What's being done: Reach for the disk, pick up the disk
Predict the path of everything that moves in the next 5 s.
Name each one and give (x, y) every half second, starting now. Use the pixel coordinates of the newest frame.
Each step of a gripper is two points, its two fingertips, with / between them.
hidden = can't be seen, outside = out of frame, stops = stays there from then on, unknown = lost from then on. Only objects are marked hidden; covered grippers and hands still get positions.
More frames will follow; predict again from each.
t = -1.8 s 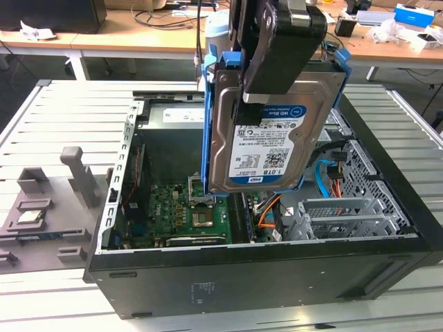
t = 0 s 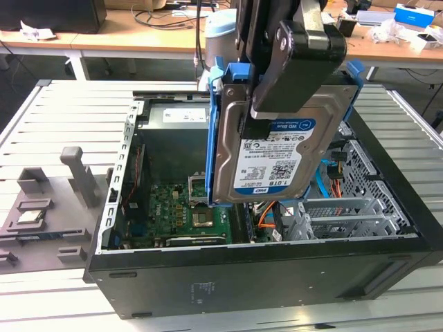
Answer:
hard disk in blue caddy: (274, 136) (285, 138) (296, 140) (307, 142) (317, 143) (326, 143) (336, 143) (345, 144) (354, 143) (363, 143) (370, 142)
black Robotiq gripper: (255, 138)/(254, 127) (267, 140)/(266, 130) (280, 142)/(278, 132) (293, 145)/(290, 134) (305, 146)/(301, 135) (316, 146)/(312, 136) (327, 146)/(323, 136) (338, 147)/(334, 136) (347, 146)/(343, 136) (357, 146)/(351, 135) (365, 145)/(359, 135)

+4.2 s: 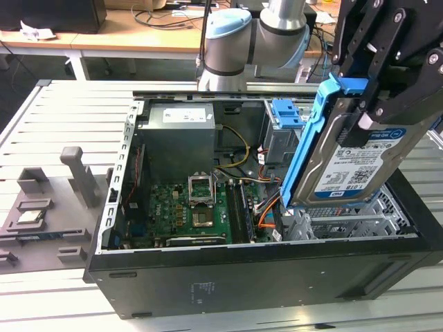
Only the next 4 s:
hard disk in blue caddy: (359, 143) (366, 143) (371, 143) (373, 145) (374, 146) (376, 149) (375, 155) (376, 159) (377, 162)
black Robotiq gripper: (352, 146)/(347, 136) (360, 146)/(355, 135) (365, 146)/(360, 135) (367, 147)/(362, 137) (368, 148)/(363, 138) (369, 151)/(364, 141) (368, 158)/(364, 148) (370, 162)/(365, 153) (371, 165)/(366, 156)

